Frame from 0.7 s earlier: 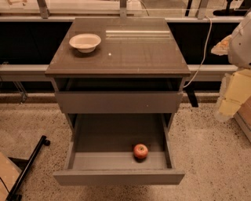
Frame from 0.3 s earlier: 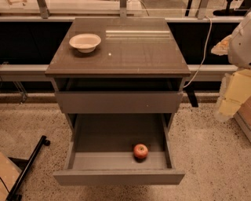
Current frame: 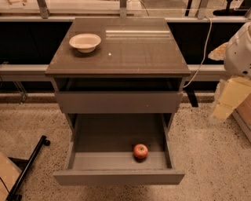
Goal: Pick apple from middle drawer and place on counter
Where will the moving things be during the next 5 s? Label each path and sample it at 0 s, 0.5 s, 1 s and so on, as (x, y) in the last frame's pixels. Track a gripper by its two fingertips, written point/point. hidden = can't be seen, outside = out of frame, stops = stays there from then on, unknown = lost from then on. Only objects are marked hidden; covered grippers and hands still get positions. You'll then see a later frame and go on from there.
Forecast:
robot gripper with yellow fingers: (213, 121)/(209, 57) (202, 124)/(200, 66) (188, 131)/(194, 80) (179, 138)/(192, 93) (179, 139)/(195, 100) (169, 145)/(188, 109) (158, 153)/(176, 120) (148, 159)/(166, 130) (139, 162)/(157, 138) (134, 164)/(152, 143) (131, 161)/(144, 146)

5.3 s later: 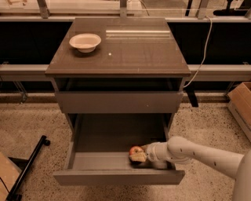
red apple: (136, 153) (136, 152) (140, 150) (156, 127) (172, 103) (181, 79) (176, 55) (179, 46) (175, 49) (167, 51) (160, 53)
robot gripper with yellow fingers: (131, 158)/(139, 148) (130, 157)/(139, 146) (134, 155)/(142, 144) (151, 133)/(158, 120) (167, 111)/(174, 96) (176, 89)/(184, 71) (172, 65)/(179, 47) (174, 56)/(182, 38) (169, 58)/(177, 41) (161, 58)/(170, 43) (154, 59)/(164, 46)

